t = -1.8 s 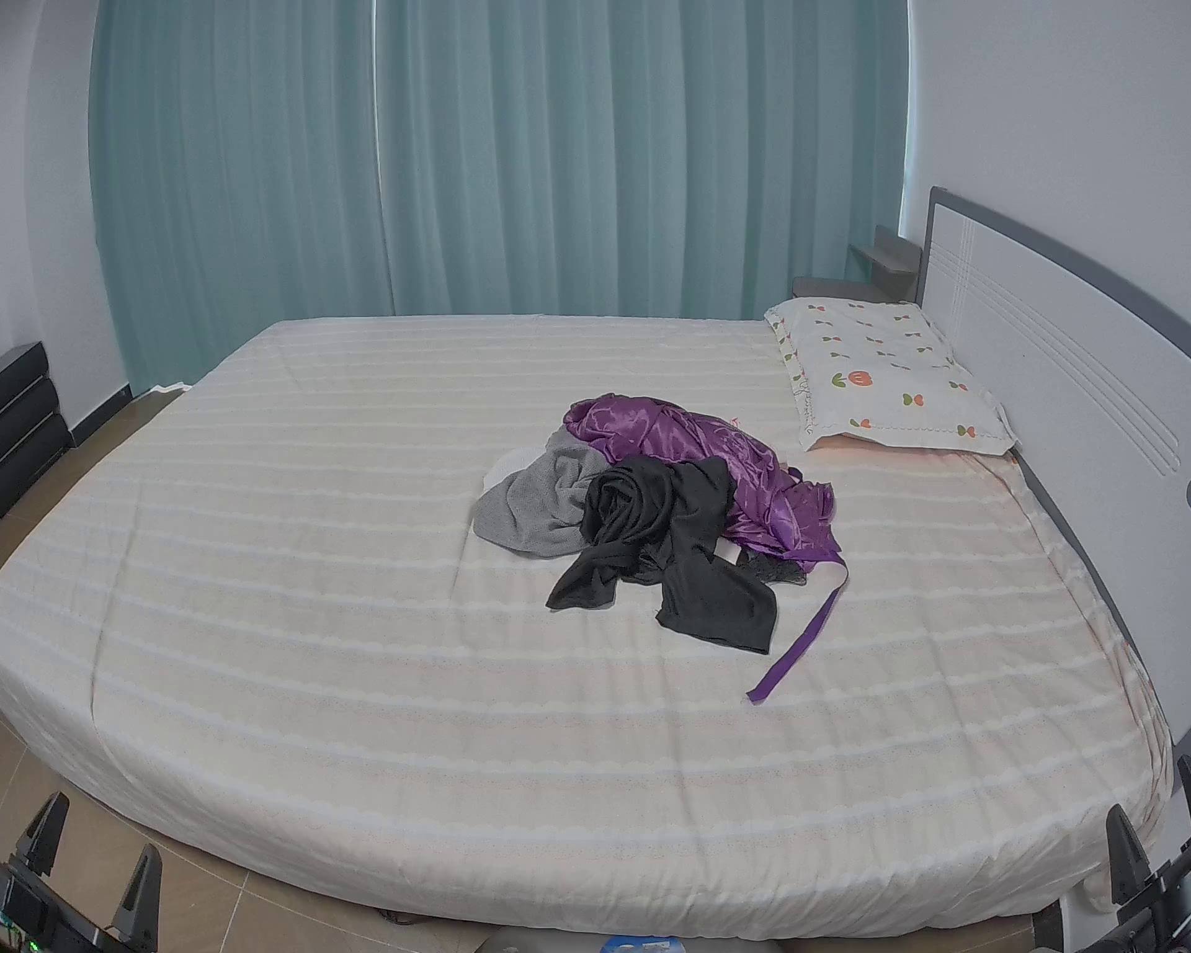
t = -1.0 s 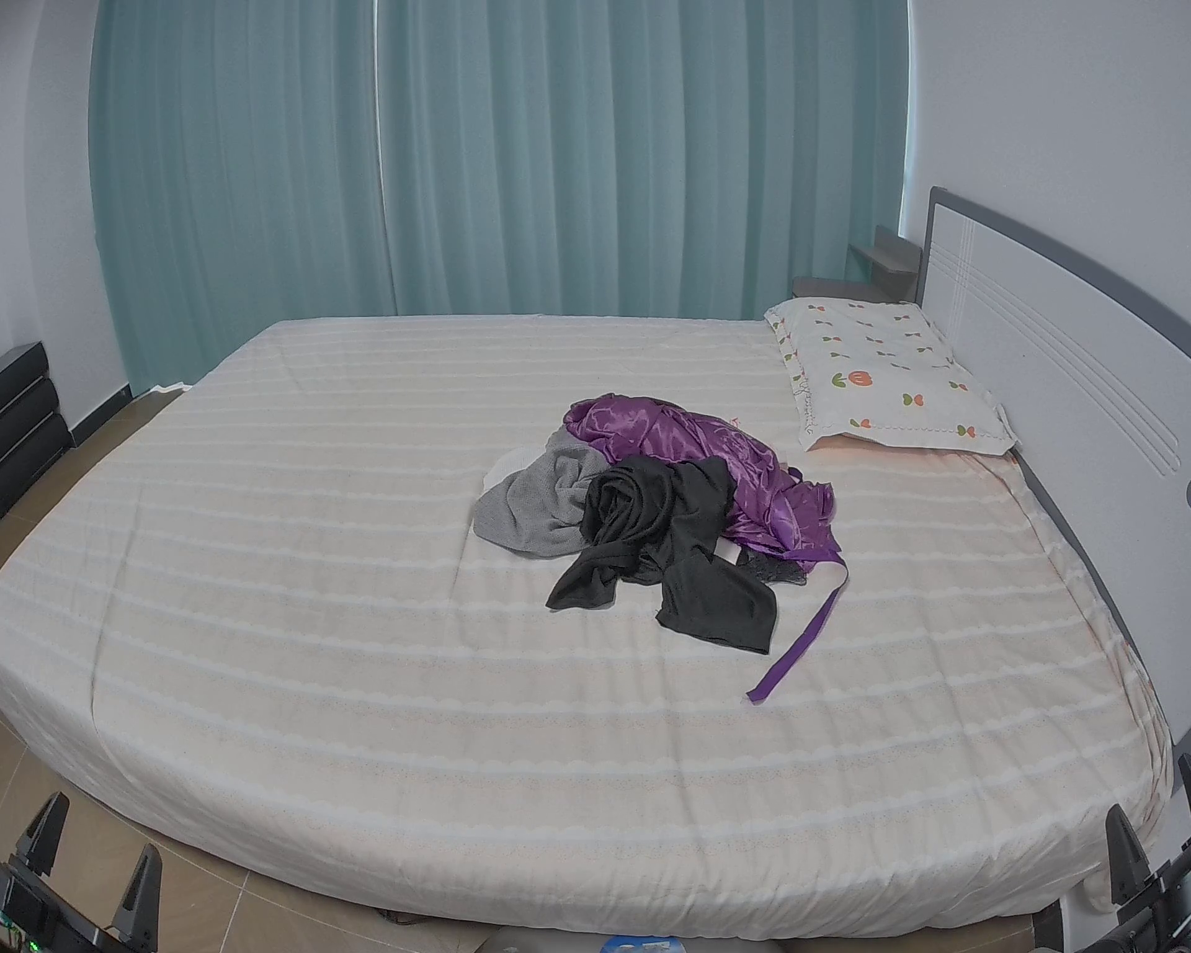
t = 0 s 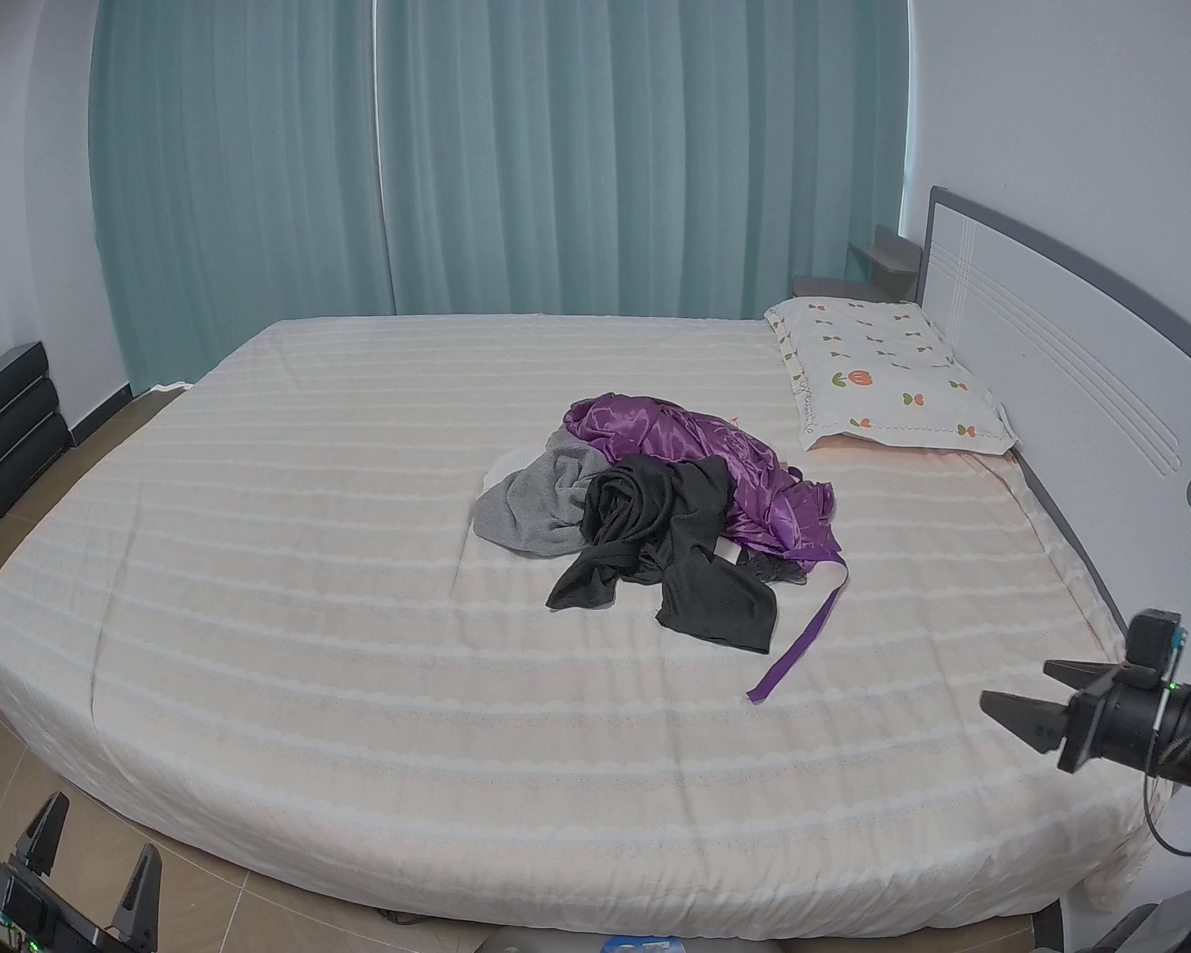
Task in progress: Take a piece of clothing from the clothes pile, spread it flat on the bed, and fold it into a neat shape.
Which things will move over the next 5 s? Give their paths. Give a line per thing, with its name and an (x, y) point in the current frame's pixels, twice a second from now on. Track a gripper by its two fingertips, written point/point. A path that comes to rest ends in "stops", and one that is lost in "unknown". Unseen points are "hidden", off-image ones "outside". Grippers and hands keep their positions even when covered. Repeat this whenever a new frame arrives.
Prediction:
black T-shirt: (666, 543) (666, 543) (666, 543) (666, 543) (666, 543) (666, 543) (666, 543) (666, 543) (665, 550) (674, 554) (699, 551)
robot's left gripper: (64, 796)/(149, 846) (64, 796)/(149, 846) (64, 796)/(149, 846) (64, 796)/(150, 846) (64, 796)/(149, 846) (64, 796)/(149, 846) (64, 795)/(149, 846) (64, 796)/(149, 846) (64, 795)/(149, 846) (62, 793)/(148, 844) (30, 716)/(103, 772)
robot's right gripper: (989, 697)/(1050, 669) (848, 607)/(914, 617) (759, 589)/(821, 611) (714, 604)/(776, 625) (727, 602)/(789, 625) (714, 604)/(776, 626) (711, 606)/(762, 623) (735, 609)/(738, 610) (740, 571)/(743, 574) (747, 493)/(751, 497) (792, 360)/(795, 365)

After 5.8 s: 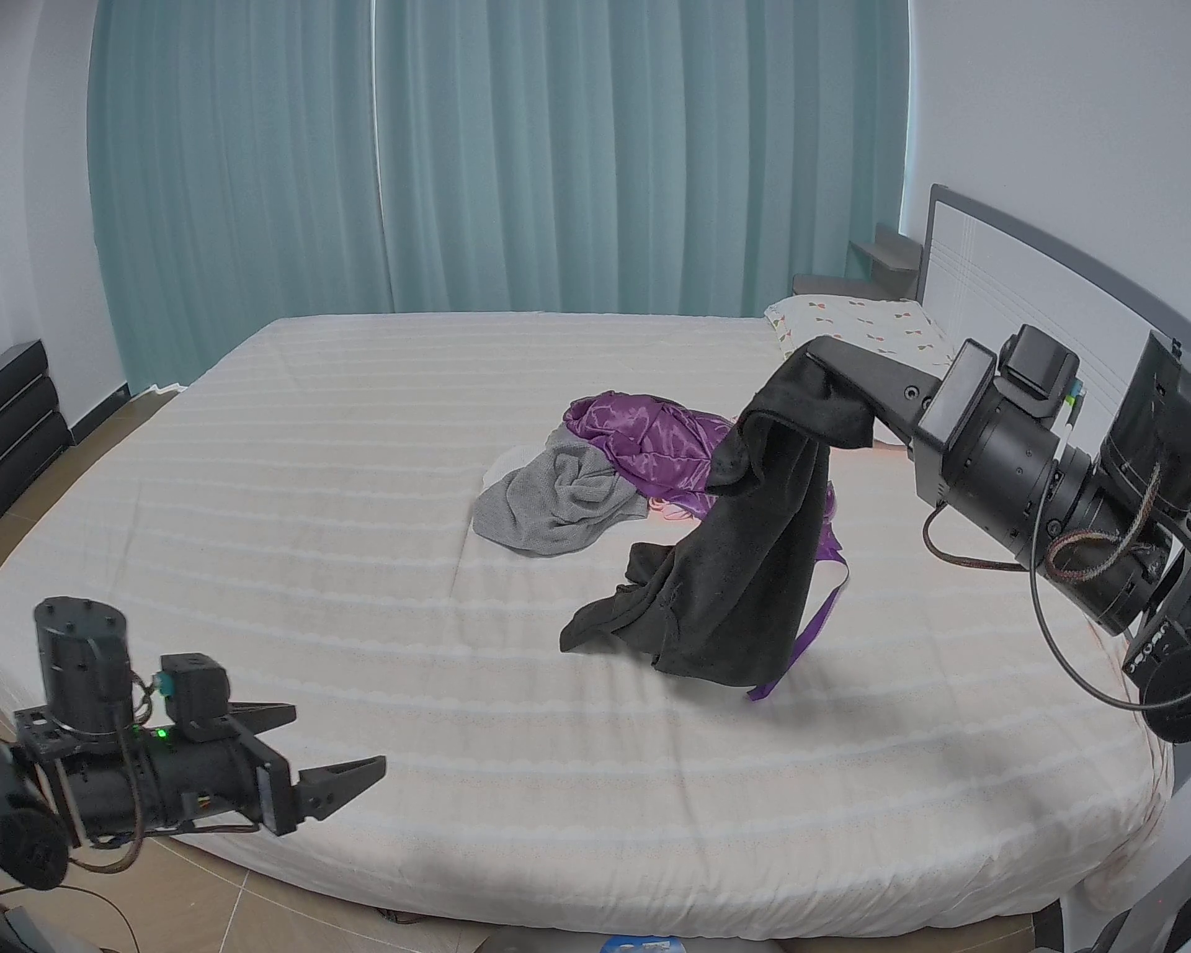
black T-shirt: (739, 547) (737, 555) (737, 558) (746, 546) (752, 547) (750, 560) (733, 552) (710, 533) (688, 581) (667, 629) (666, 637)
robot's left gripper: (289, 711)/(376, 761) (409, 700)/(496, 729) (482, 681)/(567, 703) (525, 650)/(607, 667) (559, 631)/(609, 640) (557, 629)/(562, 630) (488, 506)/(494, 504) (437, 490)/(442, 487) (440, 617)/(445, 614) (436, 640)/(441, 637) (434, 636)/(439, 633)
robot's right gripper: (818, 350)/(821, 355) (815, 362)/(818, 367) (814, 368)/(816, 373) (845, 345)/(846, 350) (861, 340)/(863, 346) (868, 358)/(870, 363) (877, 303)/(879, 307) (871, 381)/(873, 385) (831, 542)/(834, 546) (835, 561)/(838, 564) (835, 561)/(837, 564)

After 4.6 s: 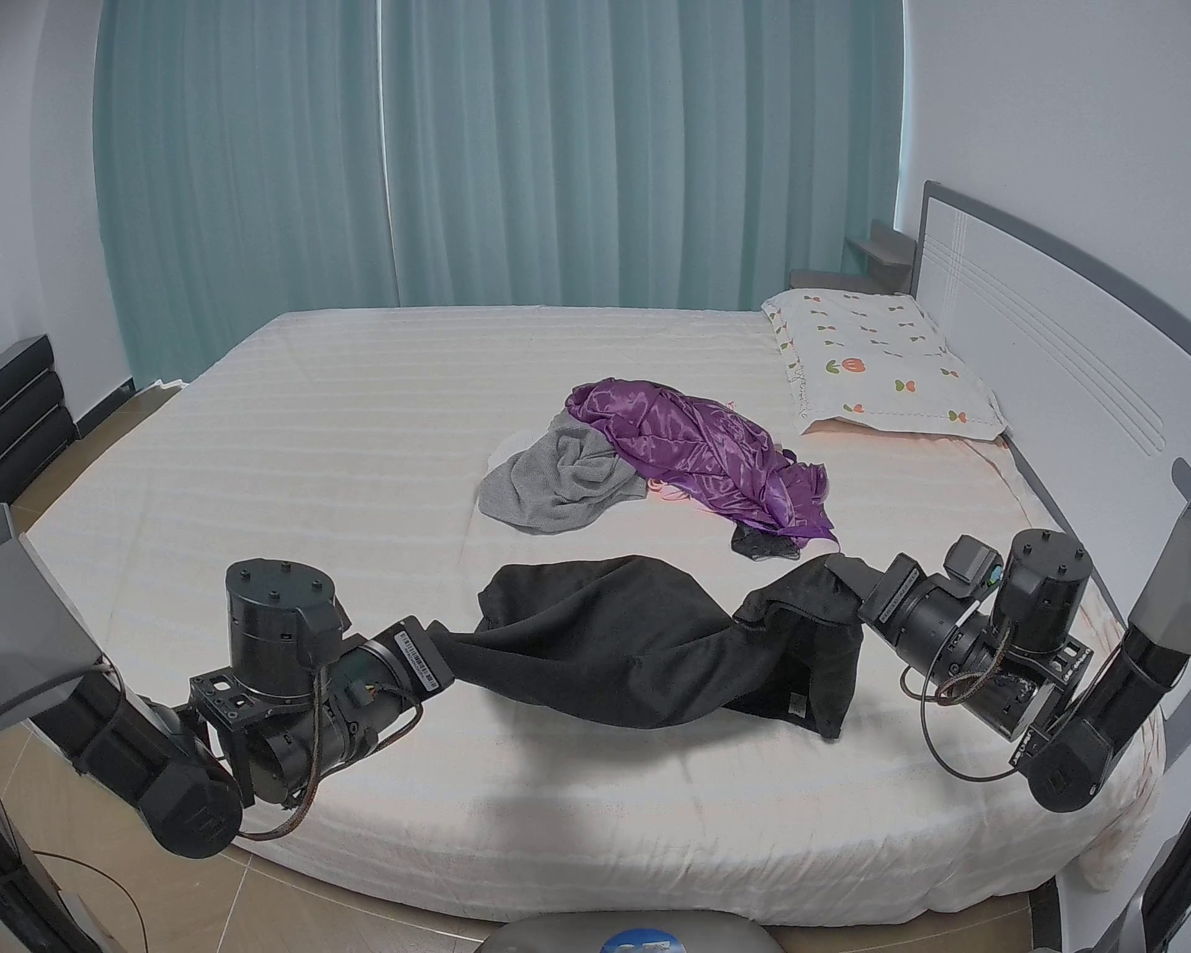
black T-shirt: (663, 638) (667, 637) (680, 646) (696, 652) (710, 654) (721, 651) (728, 652) (730, 654) (731, 655) (744, 618) (704, 558)
robot's left gripper: (435, 639)/(440, 636) (433, 634)/(438, 631) (427, 625)/(432, 622) (427, 624)/(432, 621) (427, 624)/(432, 621) (425, 620)/(430, 617) (425, 619)/(429, 616) (420, 616)/(425, 612) (416, 622)/(421, 619) (381, 559)/(387, 555) (391, 367)/(397, 361)
robot's right gripper: (834, 562)/(837, 565) (834, 560)/(837, 563) (841, 548)/(843, 551) (845, 534)/(847, 537) (844, 536)/(847, 539) (846, 532)/(848, 536) (848, 530)/(851, 533) (849, 529)/(851, 532) (884, 540)/(886, 543) (986, 441)/(987, 445) (1020, 240)/(1022, 245)

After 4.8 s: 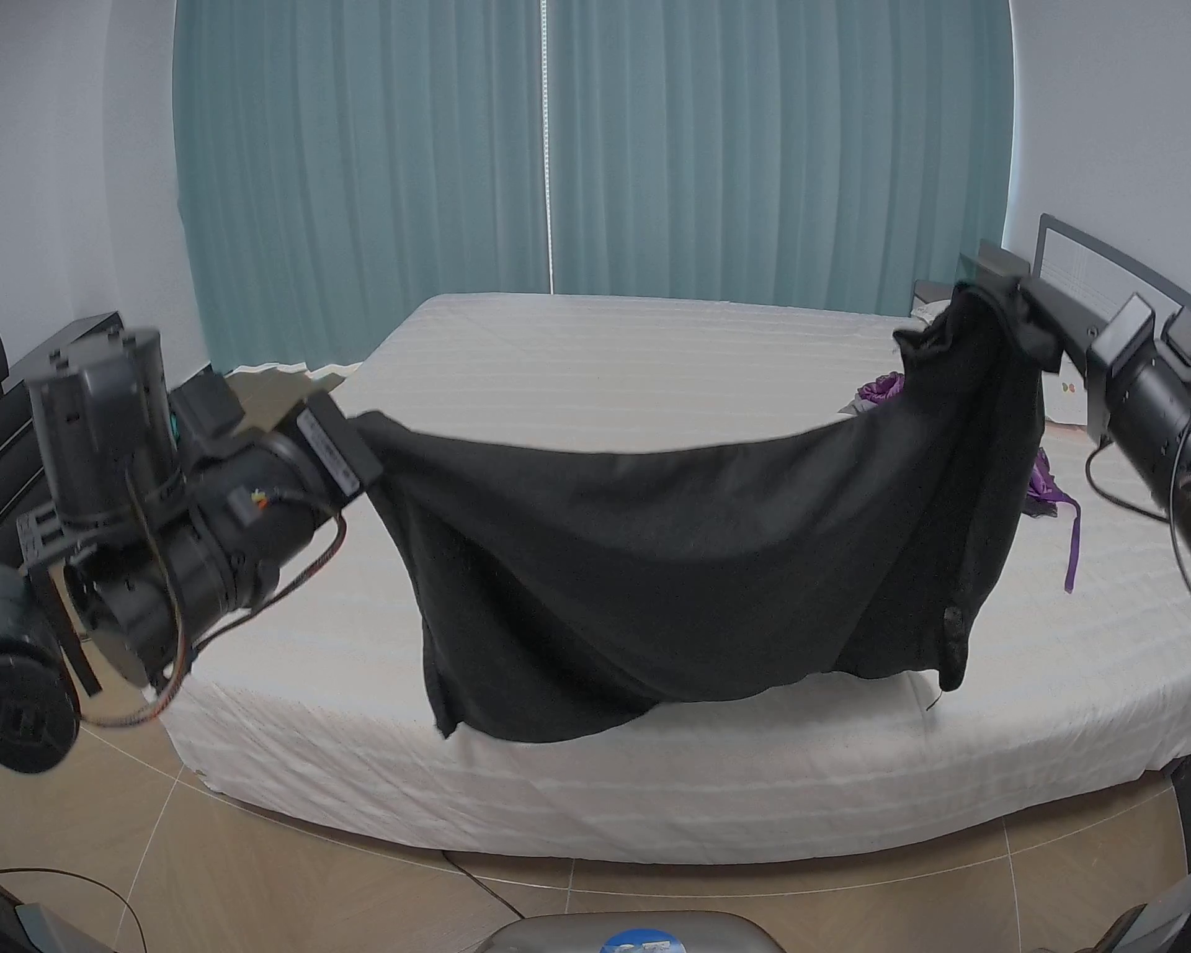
black T-shirt: (707, 555) (700, 562) (683, 637) (677, 664) (671, 692) (670, 705) (670, 710) (666, 704) (662, 695) (657, 687) (636, 677)
robot's left gripper: (373, 430)/(378, 425) (436, 383)/(442, 379) (479, 448)/(484, 445) (500, 525)/(526, 509) (458, 564)/(519, 523) (426, 593)/(486, 553) (424, 622)/(485, 576) (386, 684)/(447, 623) (384, 716)/(442, 654) (400, 731)/(459, 669) (391, 732)/(450, 670)
robot's right gripper: (1027, 287)/(1028, 292) (965, 262)/(967, 267) (888, 367)/(892, 371) (855, 465)/(867, 475) (844, 466)/(892, 508) (847, 531)/(894, 573) (863, 560)/(904, 605) (885, 619)/(927, 663) (890, 640)/(931, 686) (885, 650)/(926, 694) (884, 651)/(926, 695)

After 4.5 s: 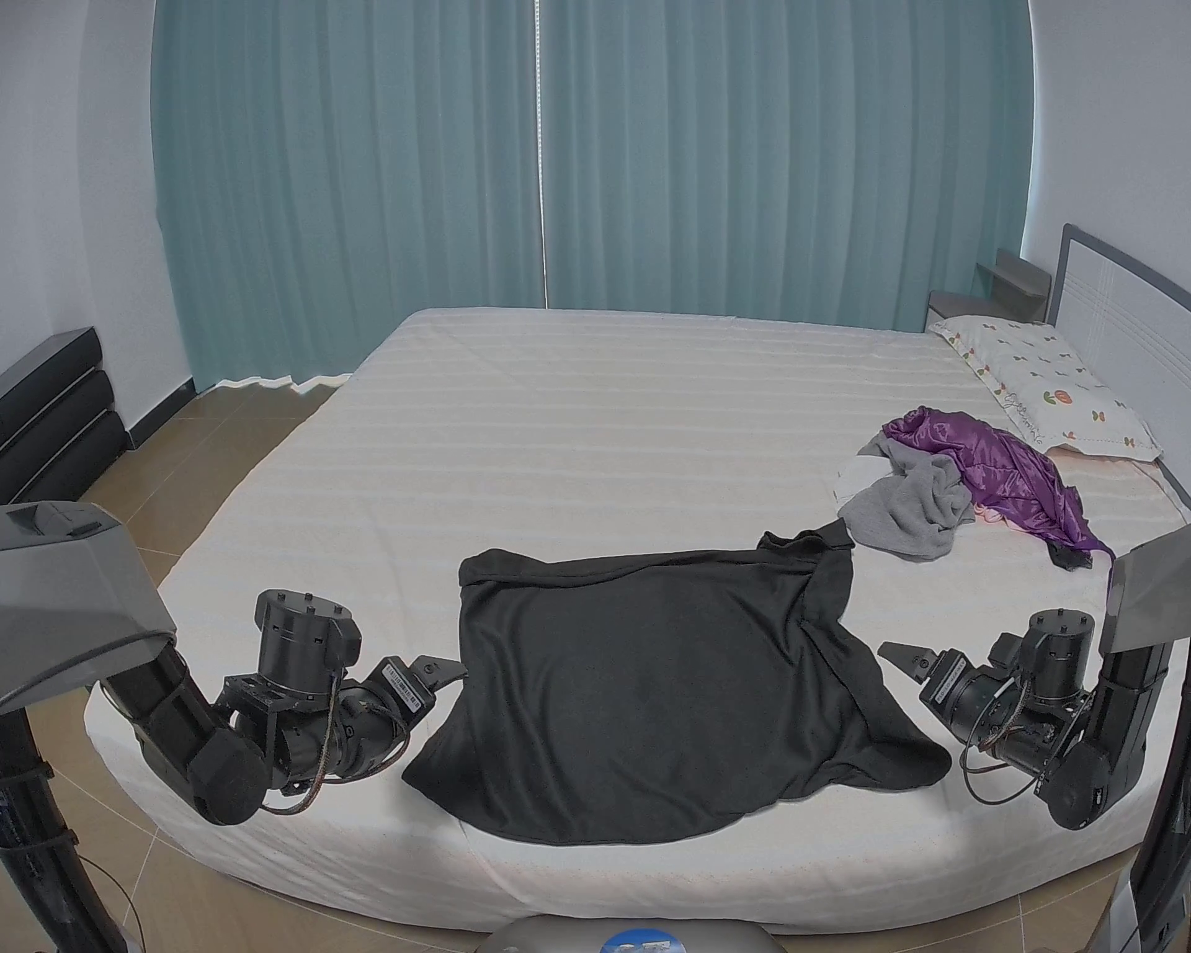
black T-shirt: (657, 687) (636, 677) (616, 666) stops
robot's left gripper: (400, 731)/(459, 669) (391, 732)/(450, 670) (371, 743)/(433, 687) (341, 762)/(407, 718) (353, 733)/(397, 703) (343, 744)/(347, 742) (311, 763)/(316, 761) (305, 763)/(310, 761) (306, 765)/(311, 763) stops
robot's right gripper: (885, 650)/(926, 694) (884, 651)/(926, 695) (882, 660)/(924, 704) (878, 670)/(920, 712) (877, 671)/(919, 714) (878, 675)/(921, 717) (868, 693)/(915, 730) (823, 703)/(880, 722) (812, 680)/(879, 682) (801, 691)/(871, 677) (883, 654)/(949, 651)

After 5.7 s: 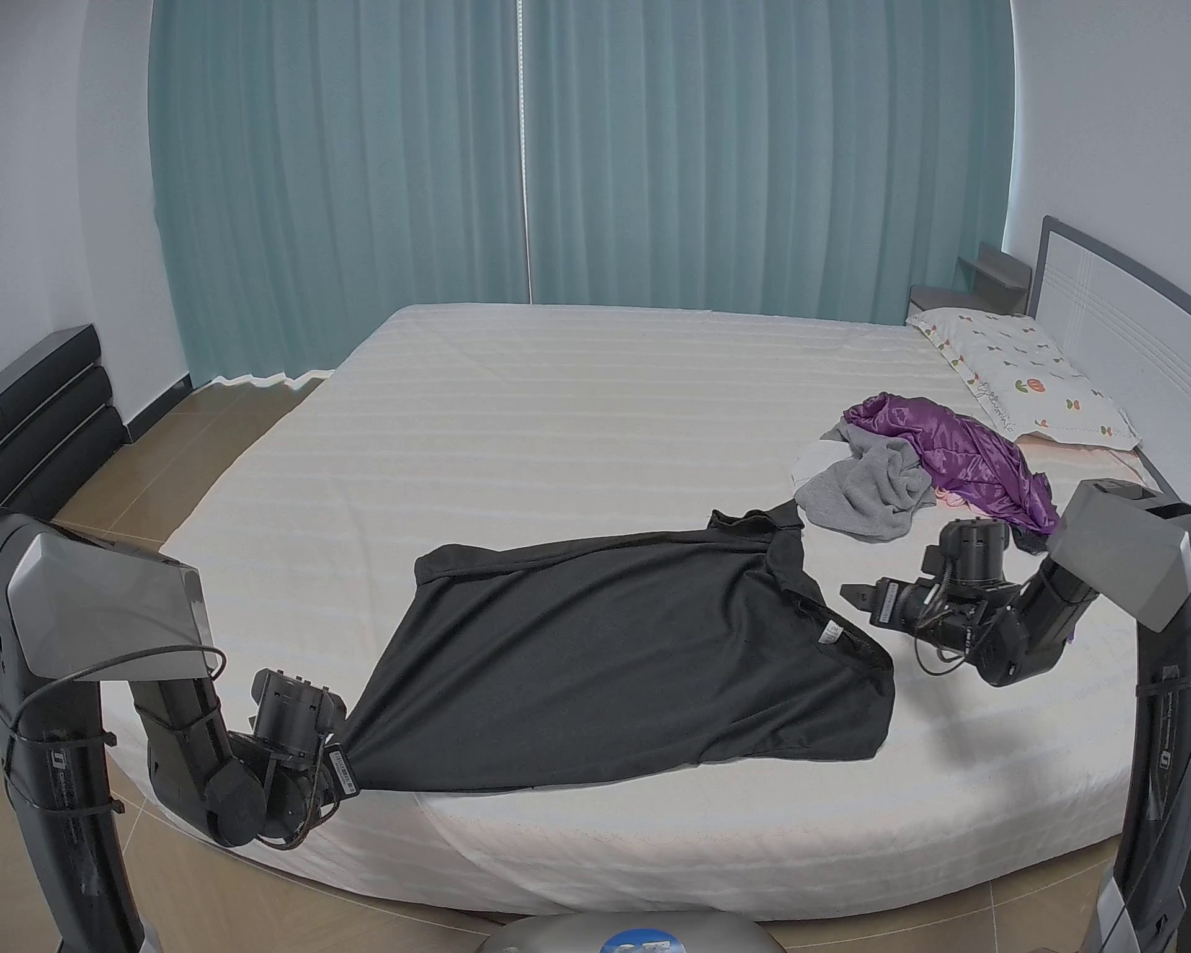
black T-shirt: (622, 659) (622, 659) (623, 657) (626, 655) (625, 657) (625, 657) (625, 656) (620, 651) (614, 643) (611, 640) (607, 637)
robot's left gripper: (310, 771)/(315, 770) (311, 772)/(315, 771) (311, 774)/(316, 773) (312, 773)/(317, 772) (312, 772)/(317, 770) (312, 768)/(316, 766) (312, 765)/(316, 764) (313, 756)/(318, 754) (316, 746)/(320, 744) stops
robot's right gripper: (845, 592)/(906, 605) (784, 589)/(849, 597) (821, 568)/(825, 569) (840, 540)/(877, 557) (835, 589)/(887, 620) (849, 695)/(902, 724) (864, 706)/(870, 709) (861, 651)/(863, 653) (839, 591)/(842, 592) (803, 572)/(837, 591) (804, 592)/(854, 629)

